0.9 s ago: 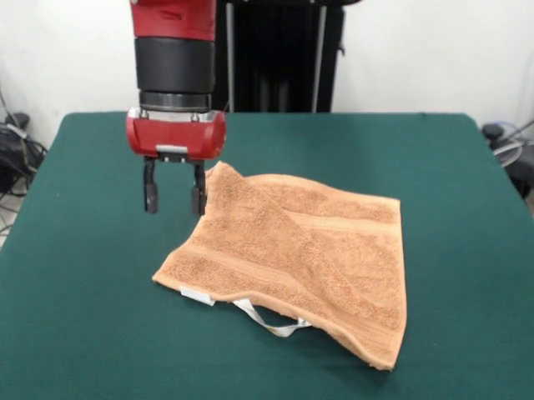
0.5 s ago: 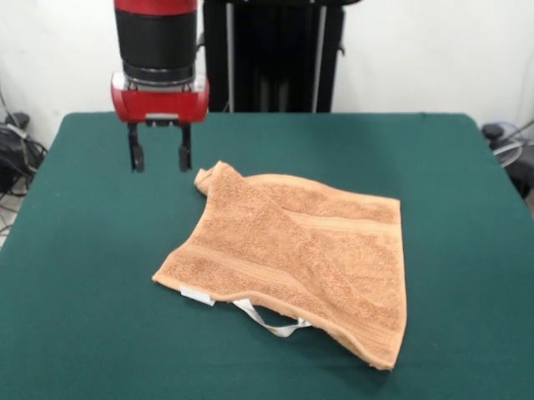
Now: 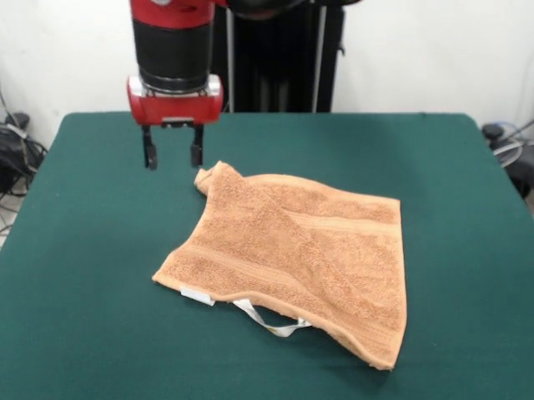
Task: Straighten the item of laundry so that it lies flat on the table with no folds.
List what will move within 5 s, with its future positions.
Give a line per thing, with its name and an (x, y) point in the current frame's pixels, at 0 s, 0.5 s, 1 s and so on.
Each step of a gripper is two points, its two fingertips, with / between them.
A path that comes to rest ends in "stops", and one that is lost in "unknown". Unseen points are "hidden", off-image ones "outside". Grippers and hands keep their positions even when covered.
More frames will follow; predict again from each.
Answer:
orange towel: (295, 255) (295, 255) (295, 255) (290, 258) (258, 269) (236, 276) (228, 278) stops
robot gripper: (151, 168)/(197, 167) (173, 189)/(216, 188) (188, 213)/(228, 213) (179, 234)/(219, 237) (132, 253)/(172, 267) (103, 266)/(142, 285) (93, 273)/(135, 289) (91, 276)/(135, 288) (98, 276)/(141, 286) (96, 280)/(140, 289) (88, 287)/(135, 294)

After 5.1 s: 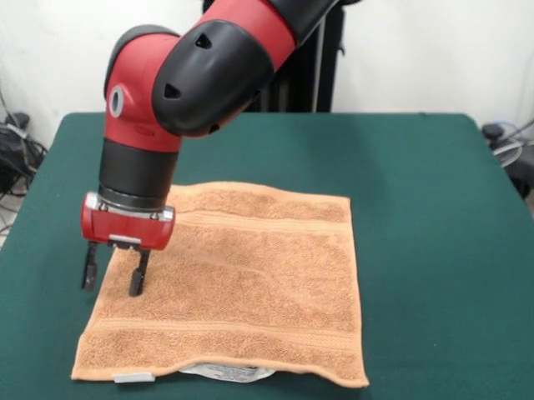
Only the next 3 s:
robot gripper: (87, 289)/(134, 295) (83, 295)/(131, 301) (84, 296)/(133, 302) (98, 290)/(145, 293) (88, 265)/(138, 266) (85, 244)/(138, 246) (128, 231)/(180, 232)

